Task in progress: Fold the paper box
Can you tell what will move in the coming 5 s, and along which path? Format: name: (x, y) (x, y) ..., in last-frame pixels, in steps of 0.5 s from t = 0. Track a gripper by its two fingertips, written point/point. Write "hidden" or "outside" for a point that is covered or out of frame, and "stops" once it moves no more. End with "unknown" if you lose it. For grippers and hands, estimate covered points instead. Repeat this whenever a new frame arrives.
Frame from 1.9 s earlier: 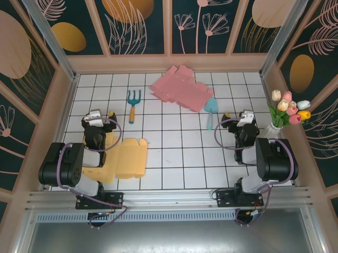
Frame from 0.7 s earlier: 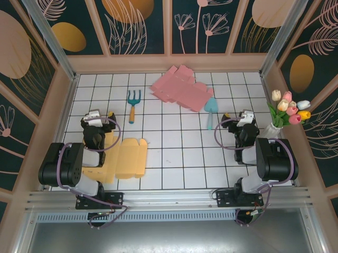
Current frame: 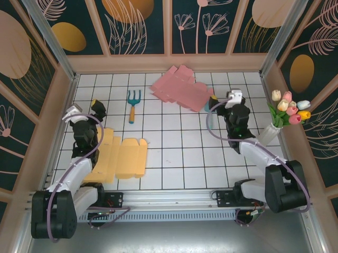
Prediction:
pink paper box: (182, 90) (182, 90) (182, 90) (182, 89) (182, 93) (183, 99) (184, 107) (191, 123) (189, 136) stops
robot's left gripper: (79, 111)/(94, 101) (109, 108)/(122, 99) (116, 113)/(128, 105) (118, 114)/(130, 105) (117, 111)/(129, 102) (110, 112)/(121, 103) (105, 115)/(115, 105) (109, 117)/(119, 107) (111, 122)/(122, 111) (141, 131)/(156, 123) (150, 139)/(162, 130)
robot's right gripper: (214, 96)/(234, 96) (173, 93)/(183, 85) (163, 96)/(167, 91) (158, 100)/(159, 98) (158, 100)/(158, 100) (153, 91)/(153, 90) (162, 103)/(162, 103) (181, 112)/(182, 112) (160, 130)/(165, 127) (181, 116)/(190, 112) (195, 124)/(205, 122)

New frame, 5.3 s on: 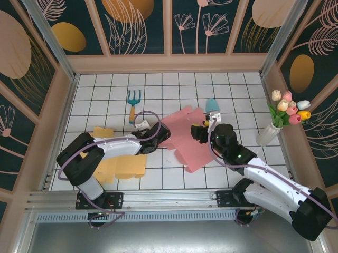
pink paper box: (189, 138) (185, 132) (182, 126) (182, 127) (182, 132) (182, 131) (183, 133) (183, 134) (182, 131) (181, 126) (185, 132)
robot's left gripper: (151, 140)/(161, 133) (158, 134)/(159, 133) (160, 114)/(160, 114) (160, 119)/(160, 119) (160, 122)/(160, 122) (159, 123)/(159, 123) (160, 123)/(160, 124) (160, 124)/(160, 124) (160, 124)/(160, 124) (142, 111)/(150, 115) (147, 106)/(154, 107)
robot's right gripper: (193, 124)/(203, 122) (192, 124)/(204, 122) (179, 110)/(191, 99) (194, 103)/(197, 90) (202, 113)/(204, 103) (201, 113)/(201, 105) (201, 111)/(202, 102) (201, 110)/(201, 102) (201, 110)/(201, 109) (207, 108)/(207, 108) (206, 113)/(206, 113)

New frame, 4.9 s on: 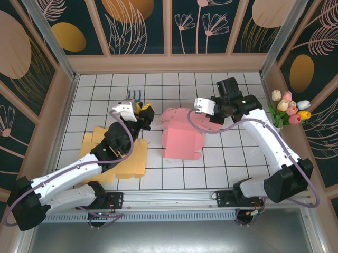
pink paper box: (184, 131) (187, 137) (195, 147) (194, 143) (194, 139) (194, 139) (195, 139) (195, 140) (195, 141) (196, 142) (196, 143)
robot's left gripper: (142, 103)/(150, 104) (162, 118)/(167, 118) (166, 125)/(168, 124) (174, 121)/(174, 121) (177, 121)/(179, 121) (171, 127)/(174, 127) (172, 131)/(177, 130) (180, 128)/(184, 127) (157, 126)/(161, 126) (148, 131)/(154, 132) (157, 136)/(163, 138)
robot's right gripper: (207, 113)/(207, 112) (204, 118)/(204, 117) (208, 124)/(208, 123) (208, 118)/(208, 118) (208, 118)/(208, 118) (209, 119)/(209, 118) (209, 118)/(209, 118) (207, 119)/(207, 119) (208, 119)/(208, 118) (206, 121)/(206, 121) (205, 122)/(205, 122)

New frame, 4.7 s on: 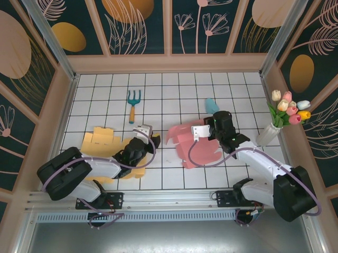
robot's left gripper: (153, 133)/(158, 134) (160, 136)/(166, 138) (167, 136)/(173, 139) (171, 137)/(176, 140) (174, 138)/(178, 140) (178, 137)/(183, 140) (181, 135)/(187, 137) (175, 128)/(182, 130) (176, 127)/(183, 130) (162, 127)/(171, 132) (168, 130)/(175, 136)

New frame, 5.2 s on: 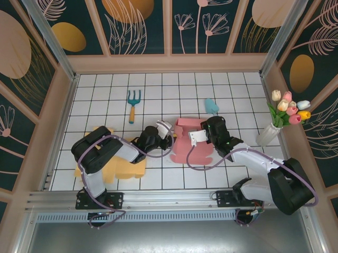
pink paper box: (193, 141) (192, 141) (192, 141) (192, 140) (190, 139) (189, 139) (188, 138) (187, 138) (184, 138) (178, 138) (175, 140)
robot's left gripper: (168, 129)/(175, 135) (174, 128)/(179, 133) (175, 125)/(181, 129) (177, 122)/(182, 124) (174, 120)/(175, 120) (171, 120)/(174, 121) (166, 121)/(173, 123) (172, 120)/(173, 121) (167, 121)/(168, 121) (158, 124)/(159, 124) (154, 126)/(155, 127)
robot's right gripper: (204, 124)/(204, 124) (204, 124)/(203, 124) (203, 124)/(203, 124) (203, 124)/(203, 124) (201, 123)/(201, 123) (199, 123)/(199, 122) (199, 124)/(199, 123) (199, 123)/(199, 123) (198, 129)/(197, 123) (192, 122)/(194, 113) (196, 98)/(205, 97)

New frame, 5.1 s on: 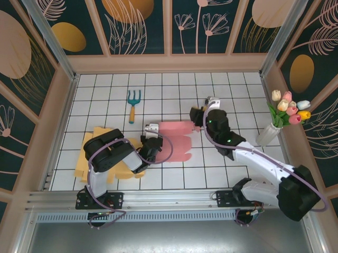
robot's right gripper: (193, 107)/(202, 107) (180, 123)/(188, 124) (176, 123)/(183, 124) (176, 127)/(183, 128) (187, 130)/(193, 131) (190, 130)/(196, 132) (186, 131)/(191, 132) (179, 128)/(183, 129) (179, 132)/(184, 132) (190, 127)/(198, 126) (204, 115)/(214, 110)

